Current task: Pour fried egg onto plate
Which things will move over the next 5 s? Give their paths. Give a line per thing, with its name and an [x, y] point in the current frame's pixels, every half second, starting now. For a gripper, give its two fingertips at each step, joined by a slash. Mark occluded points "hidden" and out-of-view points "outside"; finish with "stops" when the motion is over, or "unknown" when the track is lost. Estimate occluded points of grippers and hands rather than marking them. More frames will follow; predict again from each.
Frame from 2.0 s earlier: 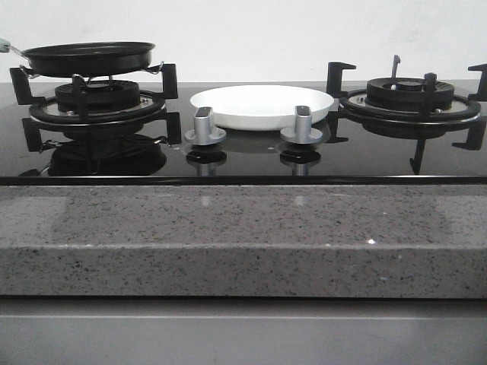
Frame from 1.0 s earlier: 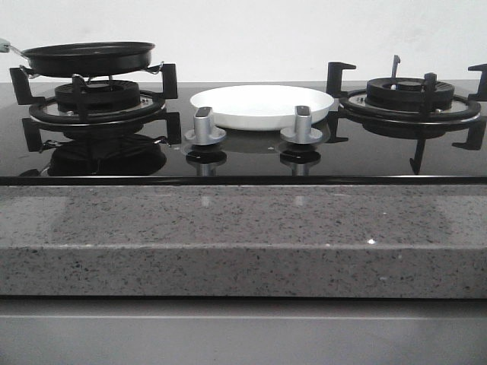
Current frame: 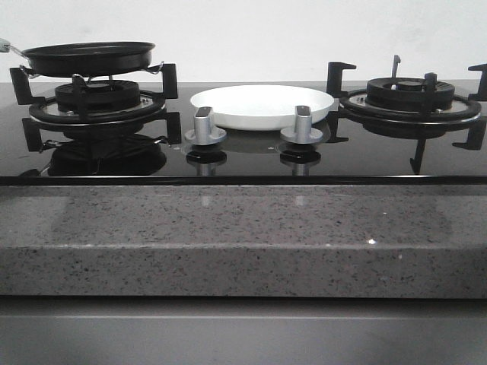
white plate: [262, 107] [262, 107] [262, 107] [262, 107] [262, 107] [262, 107] [262, 107] [257, 91] [250, 69] [247, 59] [253, 97]
right gripper: outside outside outside outside [369, 61]/[407, 62] [333, 95]/[366, 93] [316, 105]/[340, 108] [313, 87]/[327, 88] [314, 62]/[321, 61] [322, 48]/[329, 47] [330, 82]/[338, 79]

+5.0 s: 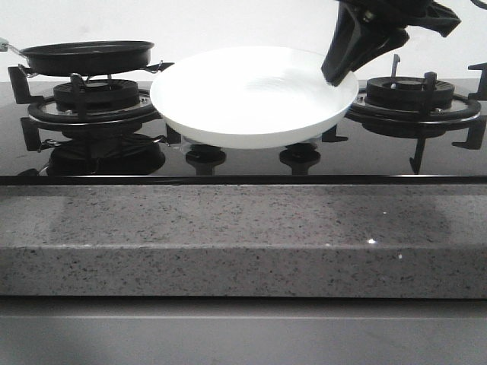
black frying pan: [86, 59] [86, 59] [86, 59] [86, 59] [87, 57] [101, 40] [132, 6] [179, 9] [215, 8] stops
fried egg: hidden hidden hidden hidden hidden [97, 55] hidden [181, 14] [216, 14] [214, 27] [232, 82]

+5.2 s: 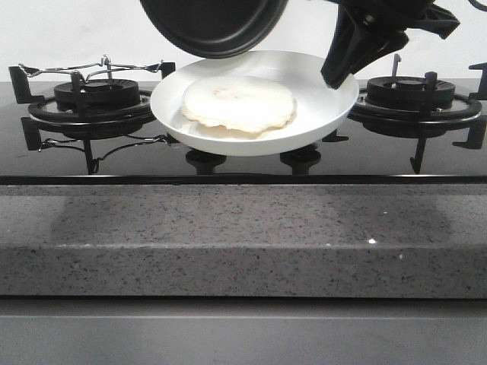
white plate: [254, 103] [254, 103] [254, 103] [254, 103] [254, 103] [254, 103] [254, 103] [254, 100] [252, 84] [250, 68] [247, 76]
black frying pan: [213, 9] [127, 2] [89, 4] [87, 40] [91, 56] stops
fried egg: [239, 105] [239, 105] [239, 105] [239, 105] [239, 105] [239, 105] [239, 105] [238, 102] [236, 87] [234, 73] [231, 78]
left gripper: outside outside outside outside [14, 23]/[3, 43] [4, 24]/[0, 52] outside outside outside outside outside
right gripper: [330, 84]/[337, 82] [330, 84]/[337, 82] [330, 84]/[337, 82] [330, 84]/[337, 82] [330, 84]/[337, 82] [330, 84]/[337, 82] [330, 84]/[337, 82] [329, 81]/[337, 79] [328, 67]/[335, 65] [326, 53]/[334, 52] [315, 70]/[322, 69]

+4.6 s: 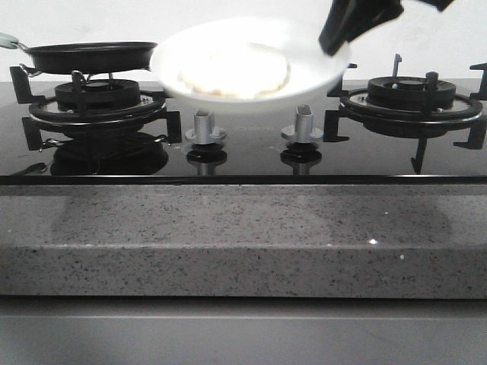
white plate: [250, 65] [246, 77] [247, 88] [251, 97] [254, 106] stops
fried egg: [234, 71] [231, 80] [232, 88] [236, 96] [239, 103] stops
right gripper: [326, 51]/[333, 49] [312, 74]/[320, 72] outside outside outside outside outside outside outside outside outside

